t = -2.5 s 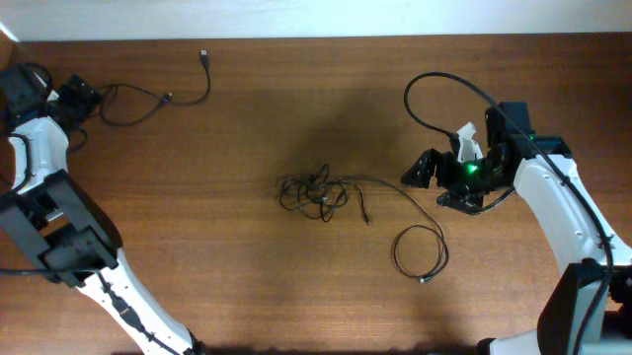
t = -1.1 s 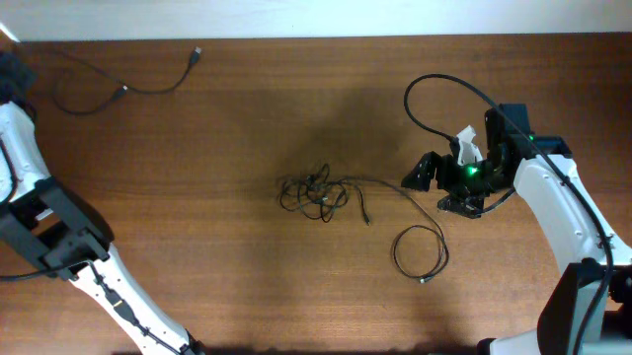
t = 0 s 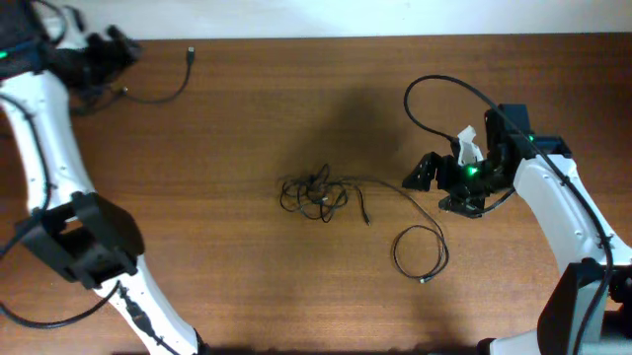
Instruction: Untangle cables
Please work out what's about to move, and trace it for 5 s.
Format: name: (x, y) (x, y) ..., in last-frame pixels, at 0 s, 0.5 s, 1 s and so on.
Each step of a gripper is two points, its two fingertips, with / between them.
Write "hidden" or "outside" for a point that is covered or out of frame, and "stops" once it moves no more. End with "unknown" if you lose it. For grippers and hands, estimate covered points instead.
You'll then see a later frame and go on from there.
long black USB cable: (393, 223) (393, 223) (393, 223) (393, 223) (393, 223) (393, 223) (395, 221) (400, 215) (402, 208) (394, 197) (385, 185)
thin black cable: (319, 195) (319, 195) (319, 195) (319, 195) (319, 195) (320, 195) (332, 191) (358, 181) (379, 172) stops
robot's left gripper: (119, 78)/(150, 49) (265, 111)/(307, 106) (285, 151)/(332, 155) (274, 186)/(319, 193) (325, 201)/(350, 210) (326, 209)/(344, 215) (334, 205)/(339, 207) (359, 188)/(359, 188) (364, 147)/(364, 147) (348, 123)/(348, 123) (356, 129)/(356, 129)
robot's right gripper: (405, 184)/(439, 204) (405, 183)/(439, 203) (410, 186)/(446, 205) (410, 185)/(446, 204) (410, 186)/(446, 205) (410, 187)/(446, 206) (410, 187)/(446, 206) (410, 187)/(446, 206) (410, 188)/(446, 207) (408, 188)/(443, 207) (389, 171)/(409, 171)

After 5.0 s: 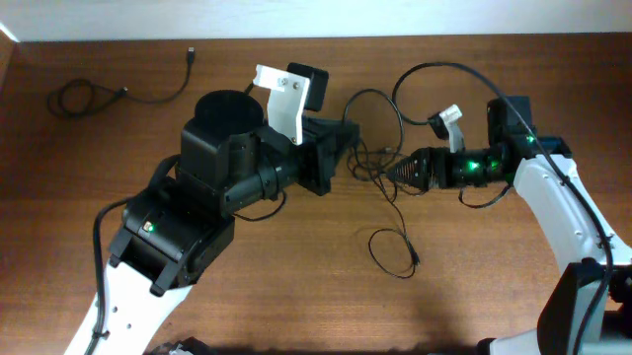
long black USB cable: (385, 185) (386, 178) (386, 171) (387, 164) (388, 164) (374, 156) (364, 159) (355, 165) (359, 192) (349, 194) (343, 192)
thin black cable: (381, 170) (386, 172) (390, 174) stops
robot's left gripper: (356, 129)/(356, 129) (378, 133)/(378, 133) (369, 115)/(369, 115) (377, 117)/(377, 117) (381, 123)/(381, 123) (357, 106)/(357, 106) (286, 88)/(287, 88) (253, 100)/(300, 76) (261, 114)/(312, 99) (304, 135)/(346, 117) (322, 151)/(350, 119)
robot's right gripper: (389, 171)/(409, 171) (365, 169)/(374, 151) (356, 178)/(355, 155) (360, 176)/(354, 151) (350, 179)/(344, 155) (346, 166)/(346, 166) (351, 161)/(351, 161) (355, 157)/(355, 157) (359, 150)/(359, 150) (347, 148)/(347, 148) (340, 147)/(340, 147)

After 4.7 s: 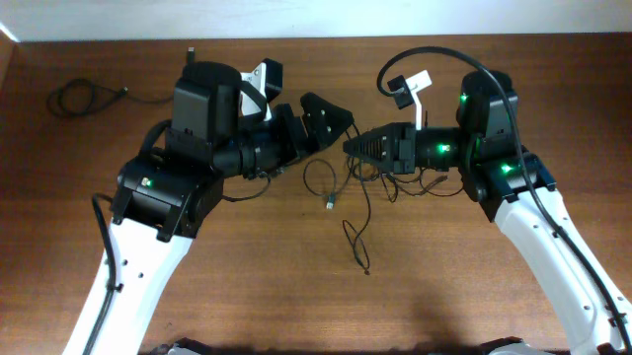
long black USB cable: (345, 195) (342, 189) (337, 194) (335, 199) (336, 207) (338, 214) (338, 212) (332, 206) (327, 210) (332, 214) (330, 215)
robot's left gripper: (312, 142)/(350, 118) (326, 155)/(353, 118) (338, 147)/(355, 119) (339, 137)/(348, 121) (342, 131)/(345, 125) (339, 136)/(346, 125) (343, 131)/(343, 131) (325, 121)/(325, 121) (318, 137)/(333, 105) (329, 142)/(340, 124) (333, 140)/(339, 132)
robot's right gripper: (345, 147)/(345, 147) (340, 147)/(340, 147) (333, 151)/(333, 151) (333, 152)/(333, 152) (327, 157)/(327, 157) (326, 156)/(326, 156) (325, 163)/(330, 159) (329, 168)/(331, 167) (329, 160)/(329, 160) (327, 153)/(327, 153) (327, 150)/(327, 150)

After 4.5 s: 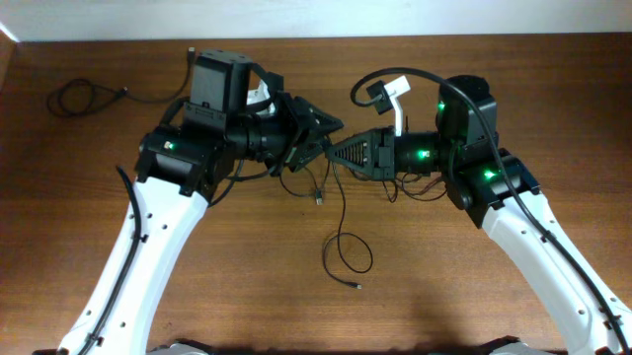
long black USB cable: (332, 214) (330, 215) (332, 214) (304, 189) (257, 119) (193, 67) (188, 65) (192, 90) (163, 122) (133, 148) (98, 177)
robot's left gripper: (329, 142)/(340, 124) (333, 140)/(339, 132) (337, 136)/(337, 136) (280, 109)/(280, 109) (233, 23)/(233, 23) outside outside outside (110, 57)/(110, 57) (65, 99)/(65, 99) (29, 137)/(29, 137)
robot's right gripper: (327, 153)/(327, 153) (327, 150)/(327, 150) (327, 154)/(329, 154) (349, 143)/(358, 143) (377, 153)/(396, 161) (377, 158)/(398, 166) (378, 157)/(402, 164) stops

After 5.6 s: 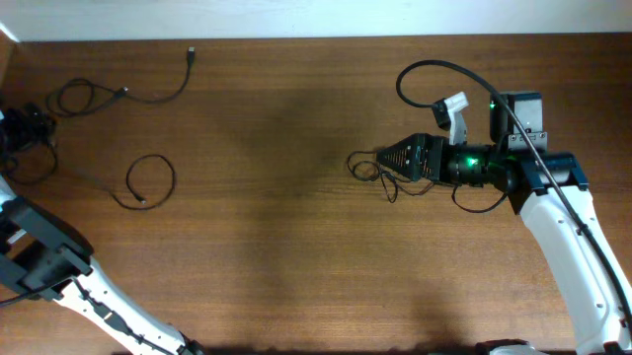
long black USB cable: (94, 177) (93, 177) (91, 177) (84, 172) (78, 168) (72, 162) stops
robot's left gripper: (20, 143)/(57, 119) (68, 113)/(89, 88) (123, 159)/(161, 143) (116, 174)/(154, 163) (108, 168)/(108, 168) (86, 164)/(86, 164) (78, 155)/(93, 145) (64, 154)/(97, 132) (128, 81)/(169, 64) (280, 119)/(320, 126) (355, 173)/(402, 183)
robot's right gripper: (379, 157)/(404, 164) (380, 157)/(405, 163) (380, 157)/(406, 164) (380, 157)/(406, 164) (380, 157)/(406, 164) (380, 157)/(406, 164) (380, 157)/(406, 164) (380, 158)/(406, 165) (380, 162)/(406, 170) (434, 151)/(456, 174) (452, 162)/(477, 191)

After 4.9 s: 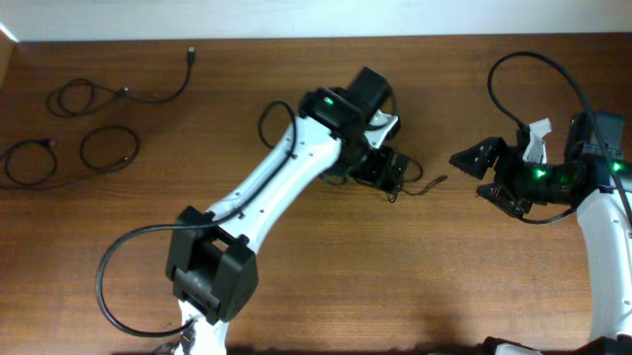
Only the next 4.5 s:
thin black cable: (391, 177) (391, 177) (391, 177) (398, 171) (410, 156) (420, 154) (429, 160) (436, 164) (451, 173) (421, 146)
robot's left gripper: (356, 174)/(401, 186) (356, 168)/(401, 169) (375, 187)/(404, 187) (381, 192)/(394, 193) (388, 184)/(388, 184) (410, 120)/(410, 120) (420, 130)/(420, 130) (441, 149)/(441, 149) (491, 173)/(491, 173) (414, 117)/(414, 117)
robot's right gripper: (452, 160)/(476, 189) (452, 163)/(478, 191) (452, 163)/(478, 191) (452, 164)/(478, 191) (453, 165)/(481, 192) (453, 167)/(480, 195) (445, 156)/(464, 180) (447, 141)/(461, 159) (450, 137)/(470, 153) (473, 158)/(508, 186)

